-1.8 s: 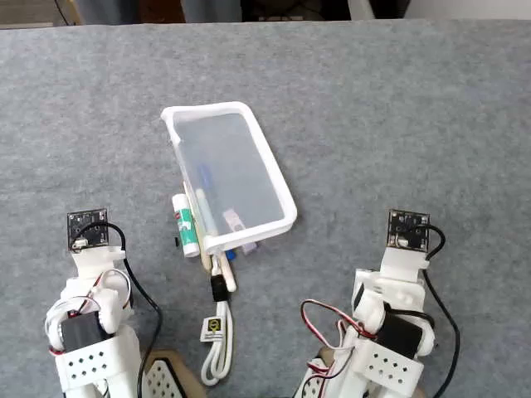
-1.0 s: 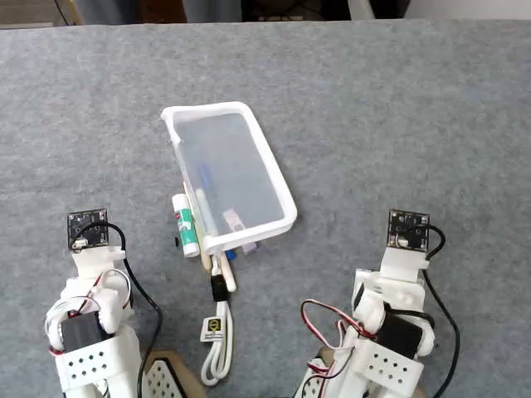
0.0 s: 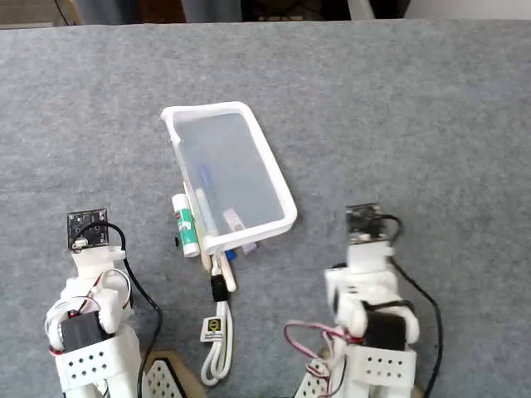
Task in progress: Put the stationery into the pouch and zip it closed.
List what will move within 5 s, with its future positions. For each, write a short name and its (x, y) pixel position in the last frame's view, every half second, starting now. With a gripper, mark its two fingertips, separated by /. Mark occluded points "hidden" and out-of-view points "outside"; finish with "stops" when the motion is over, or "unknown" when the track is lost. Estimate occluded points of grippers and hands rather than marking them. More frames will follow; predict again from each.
left gripper: (101, 278)/(108, 278) (128, 277)/(152, 284) (155, 276)/(196, 289) (182, 275)/(241, 295) (182, 274)/(239, 289) (182, 274)/(220, 280) (183, 276)/(218, 281) (158, 260)/(243, 265) (105, 272)/(172, 258) (105, 272)/(171, 260) (100, 273)/(166, 260)
right gripper: (340, 265)/(348, 264) (343, 257)/(351, 256) (346, 250)/(354, 249) (348, 243)/(357, 242) (348, 243)/(357, 242) (348, 243)/(357, 242) (348, 243)/(357, 242) (291, 251)/(298, 249) (256, 265)/(261, 262) (230, 278)/(243, 265) (207, 305)/(235, 275)

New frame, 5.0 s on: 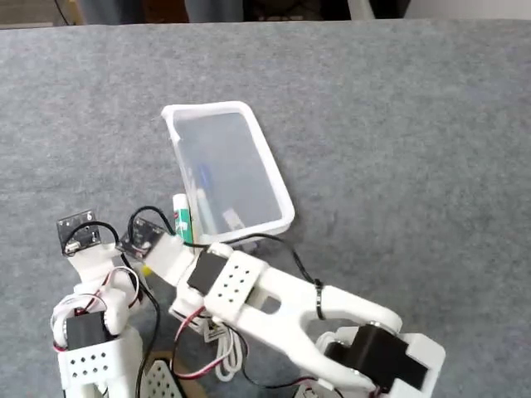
white mesh zipper pouch: (227, 173) (229, 172) (230, 172) (231, 169) (231, 167) (231, 167) (231, 167) (217, 162) (213, 165) stops
bundled white cable: (221, 324) (233, 317) (238, 314) (244, 308) (246, 304) (243, 304) (241, 304) (222, 278) (222, 266) (226, 258) (228, 255)
left gripper: (100, 273)/(166, 260) (97, 273)/(163, 258) (96, 273)/(162, 258) (96, 273)/(162, 258) (96, 273)/(162, 258) (96, 273)/(162, 258) (96, 273)/(162, 258) (96, 273)/(162, 258) (109, 254)/(185, 245) (119, 236)/(192, 231) (123, 221)/(191, 217)
right gripper: (207, 305)/(235, 275) (217, 299)/(243, 274) (223, 296)/(247, 275) (230, 291)/(250, 274) (233, 288)/(250, 275) (231, 288)/(246, 277) (229, 287)/(242, 279) (210, 251)/(222, 245) (196, 234)/(206, 229) (195, 222)/(204, 217) (198, 218)/(207, 213)

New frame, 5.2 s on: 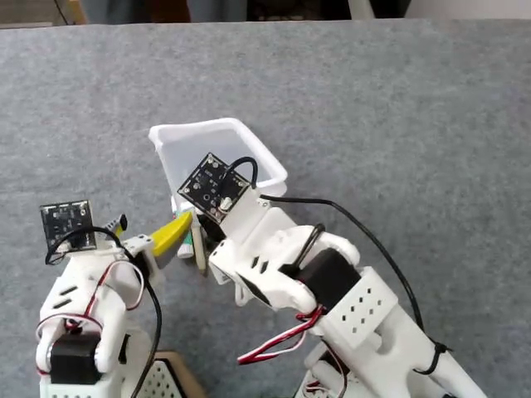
white mesh zipper pouch: (214, 166) (214, 166) (212, 163) (220, 169) (211, 172) (213, 174) (218, 176) (219, 177) (220, 179) stops
bundled white cable: (228, 255) (228, 255) (228, 255) (229, 255) (273, 241) (315, 227) (330, 234) (348, 234) (338, 245) (321, 259) (304, 268)
left gripper: (124, 216)/(191, 211) (142, 215)/(194, 212) (156, 203)/(178, 203) (154, 211)/(161, 211) (154, 213)/(161, 212) stops
right gripper: (198, 218)/(207, 213) (198, 218)/(207, 213) (198, 218)/(207, 213) (198, 220)/(207, 215) (244, 216)/(253, 210) (285, 212)/(295, 206) (301, 223)/(312, 218) (318, 224)/(329, 219) (309, 226)/(333, 213) (293, 230)/(333, 206) (266, 228)/(318, 197)

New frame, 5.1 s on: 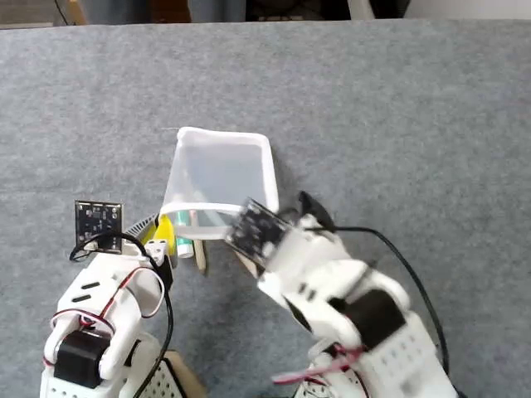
white mesh zipper pouch: (221, 182) (184, 178) (179, 177) (187, 181) (201, 193) (220, 207) (214, 224) (202, 237) (198, 251) (199, 258) (199, 258)
bundled white cable: (301, 267) (267, 253) (264, 251) (275, 251) (281, 249) (306, 216) (330, 195) (299, 244) (289, 268) stops
green and white glue stick: (183, 226) (183, 226) (183, 226) (183, 226) (181, 226) (178, 226) (177, 222) (172, 212) (170, 208) stops
blue and black marker: (222, 212) hidden hidden hidden (226, 218) (232, 227) stops
left gripper: (158, 214)/(164, 214) (163, 222)/(172, 223) (165, 223)/(173, 225) (162, 216)/(170, 216) (151, 199)/(159, 198) (145, 206)/(152, 205) (152, 225)/(159, 225) (161, 230)/(168, 229) (167, 239)/(175, 239) (158, 250)/(174, 253) (140, 256)/(165, 260)
right gripper: (253, 224)/(302, 192) (230, 217)/(272, 175) (230, 216)/(241, 204) (241, 217)/(249, 210) (262, 219)/(269, 213) (276, 223)/(292, 205) (269, 236)/(295, 201) (261, 249)/(279, 217) (263, 255)/(277, 231) (262, 258)/(279, 240) (259, 259)/(281, 242)

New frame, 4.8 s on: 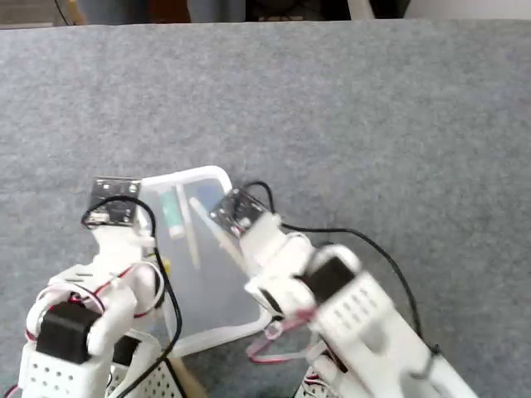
white mesh zipper pouch: (199, 258) (199, 258) (199, 258) (199, 258) (197, 255) (180, 242) (170, 219) (193, 207) (296, 210) (362, 228) (290, 257)
bundled white cable: (291, 272) (291, 272) (290, 271) (290, 267) (281, 239) (266, 193) (253, 140) (273, 99) (360, 119) (344, 202) (172, 240)
left gripper: (144, 256)/(168, 261) (133, 254)/(159, 257) (122, 253)/(149, 253) (114, 251)/(142, 250) (112, 252)/(141, 250) (107, 251)/(172, 244) (111, 252)/(187, 249) (119, 252)/(196, 257) (125, 245)/(201, 259) (124, 235)/(198, 251) (125, 236)/(196, 252)
right gripper: (257, 261)/(278, 244) (263, 255)/(285, 240) (268, 249)/(293, 237) (275, 241)/(298, 233) (269, 209)/(287, 204) (257, 172)/(273, 165) (240, 126)/(261, 119) (256, 83)/(281, 76) (327, 62)/(349, 57) (317, 95)/(329, 90) (219, 173)/(227, 164)

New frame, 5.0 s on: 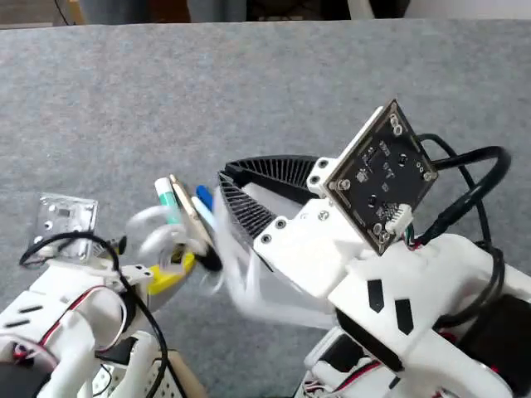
white mesh zipper pouch: (290, 257) (267, 308) stops
bundled white cable: (172, 240) (222, 350) (222, 350) (222, 350) (219, 355) (219, 355) (219, 355) (219, 355) (219, 355) (216, 351) (212, 347)
left gripper: (125, 236)/(196, 252) (109, 214)/(181, 221) (82, 217)/(156, 214) (82, 224)/(155, 220) (80, 225)/(153, 221) (35, 222)/(105, 201) (17, 230)/(84, 204) (0, 237)/(63, 207) (0, 244)/(44, 210) (0, 246)/(38, 211) (0, 246)/(38, 211)
right gripper: (219, 173)/(227, 164) (256, 185)/(265, 177) (234, 226)/(243, 218) (216, 286)/(231, 270) (204, 333)/(227, 308) (192, 328)/(211, 302) (195, 330)/(213, 304) (197, 331)/(215, 307) (202, 338)/(217, 316) (205, 333)/(220, 317) (206, 326)/(222, 315)

